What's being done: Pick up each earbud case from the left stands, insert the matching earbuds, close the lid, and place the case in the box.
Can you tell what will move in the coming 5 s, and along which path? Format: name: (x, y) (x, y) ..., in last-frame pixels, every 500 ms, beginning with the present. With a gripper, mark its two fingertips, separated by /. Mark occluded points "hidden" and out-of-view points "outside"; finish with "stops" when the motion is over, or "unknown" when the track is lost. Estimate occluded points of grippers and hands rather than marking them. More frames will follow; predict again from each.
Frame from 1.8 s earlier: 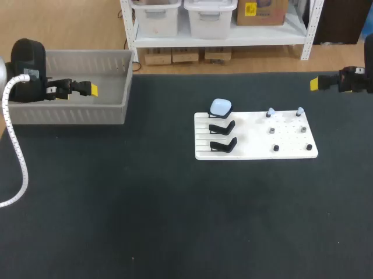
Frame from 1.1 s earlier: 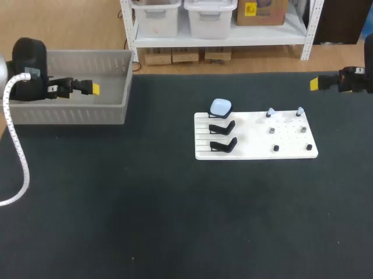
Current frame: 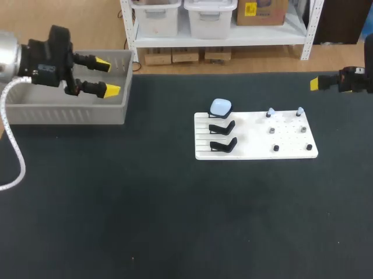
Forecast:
robot's left gripper: (109, 68)/(117, 89) (120, 65)/(123, 86) (133, 67)/(133, 89) (164, 78)/(161, 99) (182, 85)/(178, 104) (191, 91)/(189, 106) (199, 95)/(197, 112) (206, 100)/(204, 115) (209, 102)/(208, 112) (212, 104)/(211, 115) (215, 104)/(214, 115)

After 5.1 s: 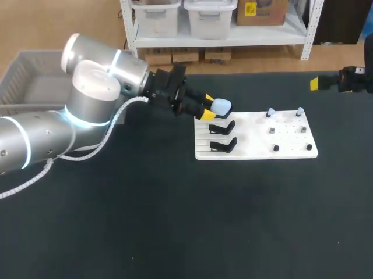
light blue earbud case: (221, 107) (221, 107) (221, 107) (213, 88) (202, 81) (208, 86) stops
robot's left gripper: (215, 105)/(214, 115) (218, 105)/(217, 114) (219, 106)/(218, 113) (212, 88)/(211, 94) (201, 80)/(199, 85) (206, 85)/(205, 91) stops
robot's right gripper: (313, 87)/(339, 89) (313, 87)/(339, 89) (313, 87)/(339, 89) (313, 87)/(339, 89) (313, 87)/(339, 89) (313, 87)/(339, 89) (312, 87)/(339, 89) (276, 98)/(301, 91) (241, 98)/(267, 90) (221, 98)/(249, 91) (214, 97)/(242, 90)

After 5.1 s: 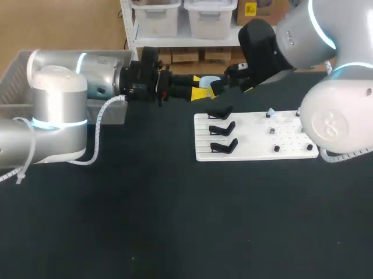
robot's right gripper: (212, 95)/(241, 89) (211, 93)/(240, 87) (211, 91)/(240, 86) (213, 90)/(242, 85) (215, 77)/(245, 72) (235, 72)/(266, 60) (267, 83)/(298, 69) (288, 98)/(318, 84) (292, 109)/(319, 93) (291, 107)/(318, 93) (292, 113)/(320, 98)

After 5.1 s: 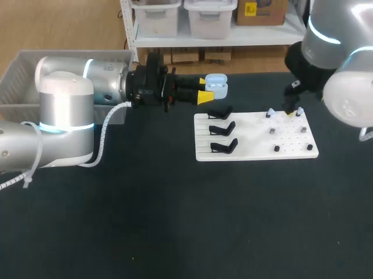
light blue earbud case: (216, 87) (216, 87) (216, 87) (216, 87) (216, 87) (216, 87) (216, 87) (216, 87) (216, 87) (217, 88) (222, 92)
light blue earbud: (300, 111) (300, 111) (300, 111) (300, 111) (300, 111) (300, 111) (303, 109) (305, 107) (306, 102) (303, 90) (300, 87)
robot's right gripper: (290, 114)/(318, 99) (290, 115)/(316, 101) (293, 116)/(309, 107) (294, 116)/(306, 109) (295, 116)/(306, 110) (295, 114)/(306, 109) (297, 114)/(305, 110) (298, 112)/(304, 109) (303, 101)/(309, 99) (300, 93)/(307, 91) (294, 87)/(300, 85)

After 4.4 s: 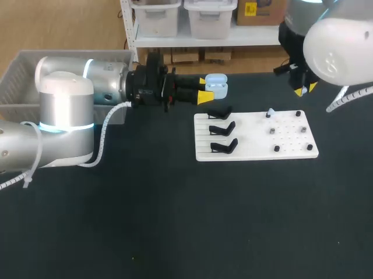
light blue earbud case: (216, 87) (221, 91) (227, 96) (231, 99) stops
light blue earbud: (304, 91) (300, 88) (297, 84) (292, 83) (283, 86) (278, 86) (260, 86) (251, 85) (242, 85) (234, 88) (231, 92)
robot's left gripper: (214, 87)/(213, 94) (214, 87)/(213, 94) (219, 92)/(218, 99) (229, 100)/(228, 107) stops
robot's right gripper: (300, 93)/(307, 91) (299, 92)/(306, 90) (295, 84)/(303, 83) (286, 87)/(294, 86) (279, 87)/(287, 87) (276, 87)/(284, 87) (256, 86)/(263, 88) (244, 86)/(251, 88) (242, 85)/(249, 86) (233, 87)/(238, 90) (232, 91)/(238, 94)

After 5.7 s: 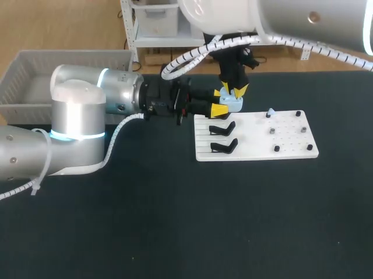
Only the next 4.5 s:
robot's right gripper: (234, 94)/(239, 97) (234, 95)/(239, 97) (234, 96)/(240, 98) (230, 92)/(242, 99) (240, 71)/(256, 78) (281, 56)/(299, 61) (283, 76)/(301, 78) (275, 100)/(295, 102) (267, 109)/(285, 112) (265, 112)/(281, 116)

